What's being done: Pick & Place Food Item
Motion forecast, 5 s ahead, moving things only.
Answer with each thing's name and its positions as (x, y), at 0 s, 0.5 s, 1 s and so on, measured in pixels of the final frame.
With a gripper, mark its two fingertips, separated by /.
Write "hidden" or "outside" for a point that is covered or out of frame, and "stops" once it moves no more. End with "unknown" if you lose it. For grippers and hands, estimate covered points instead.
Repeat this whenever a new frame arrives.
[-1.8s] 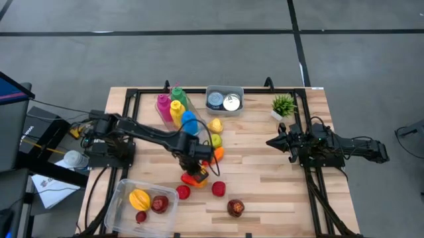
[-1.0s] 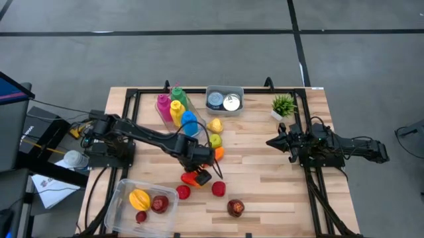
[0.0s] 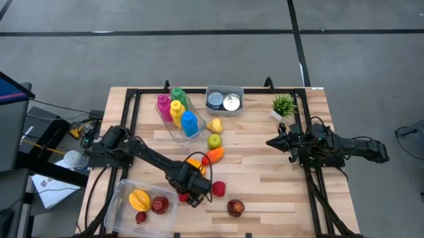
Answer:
red apple: (184, 195) (185, 200) (186, 205) (190, 204) (201, 195) (203, 176) (178, 174) (169, 214) (151, 223) hidden hidden
robot's left gripper: (180, 189)/(189, 199) (186, 191)/(196, 202) (183, 201)/(194, 210) (187, 201)/(198, 208) (200, 193)/(210, 199) (214, 173)/(214, 177) (186, 166)/(168, 175) (180, 211)/(170, 219) (158, 217)/(165, 226) (135, 216)/(145, 226) (123, 209)/(134, 220)

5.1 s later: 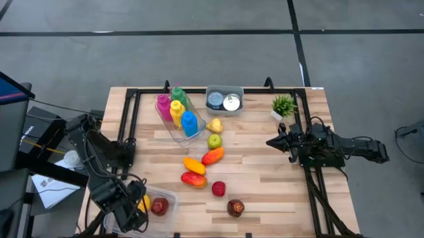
red apple: hidden hidden (127, 219) hidden (137, 219) stops
small dark red fruit: hidden hidden hidden (150, 223) (157, 225) stops
robot's left gripper: (123, 208)/(133, 219) (124, 209)/(133, 222) (122, 210)/(131, 224) (118, 211)/(128, 226) (181, 184)/(187, 196) (220, 173)/(222, 187) (226, 179)/(224, 194) (225, 181)/(223, 196) (221, 184)/(219, 198) (221, 185)/(219, 198) (227, 181)/(228, 193)

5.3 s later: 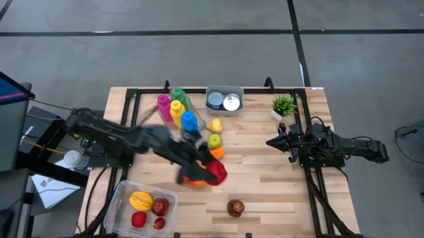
red apple: (215, 173) (170, 161) (172, 160) (172, 191) (172, 210) hidden hidden hidden (149, 223) stops
robot's left gripper: (223, 167)/(217, 178) (183, 151)/(163, 163) (184, 151)/(163, 163) (192, 179)/(180, 186) (174, 218)/(173, 224) (153, 217)/(161, 226) (142, 217)/(152, 228) (141, 215)/(151, 228) (150, 214)/(159, 228) (211, 179)/(215, 193) (239, 181)/(238, 199)

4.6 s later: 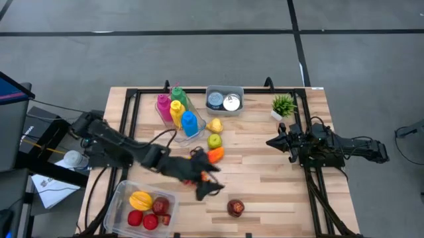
mottled dark red apple: (235, 208) (235, 208) (235, 208) (235, 210) (235, 209) (235, 209) (237, 207) (235, 192) (208, 161) (176, 164) (166, 207)
robot's left gripper: (220, 172)/(223, 187) (241, 186)/(239, 204) (244, 200)/(239, 217) (241, 201)/(236, 218) (240, 201)/(236, 218) (239, 202)/(235, 217) (239, 201)/(237, 212) (239, 184)/(239, 196) (208, 150)/(204, 157) (178, 154)/(166, 158) (169, 197)/(167, 203)

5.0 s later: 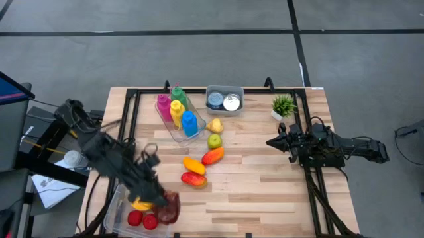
mottled dark red apple: (166, 207) (156, 215) (151, 219) (154, 219) (156, 222) (158, 225) stops
robot's left gripper: (169, 197)/(167, 203) (158, 213)/(161, 222) (157, 206)/(162, 217) (158, 207)/(163, 218) (160, 214)/(164, 224) (162, 215)/(166, 227) (168, 206)/(173, 219) (196, 149)/(199, 162) (221, 135)/(227, 148) (227, 136)/(230, 151) (220, 132)/(223, 145)

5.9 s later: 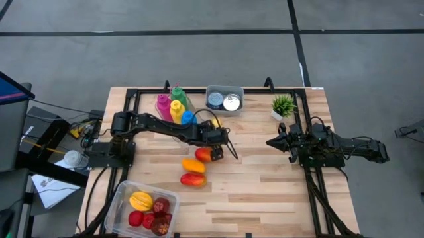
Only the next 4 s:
green apple: hidden hidden hidden (210, 183) hidden hidden (208, 169) (213, 168) (229, 173)
red-orange mango: (207, 155) (206, 156) (200, 165) (194, 173) stops
yellow mango: (193, 165) (193, 166) (186, 169) (180, 172) stops
red mango: (193, 180) (193, 180) (191, 185) (189, 191) stops
robot's left gripper: (216, 135)/(221, 148) (217, 139)/(221, 152) (221, 154)/(223, 167) (220, 170)/(220, 184) (227, 166)/(224, 182) (223, 160)/(221, 178) (212, 159)/(211, 175) (213, 161)/(214, 175) (228, 169)/(231, 179)

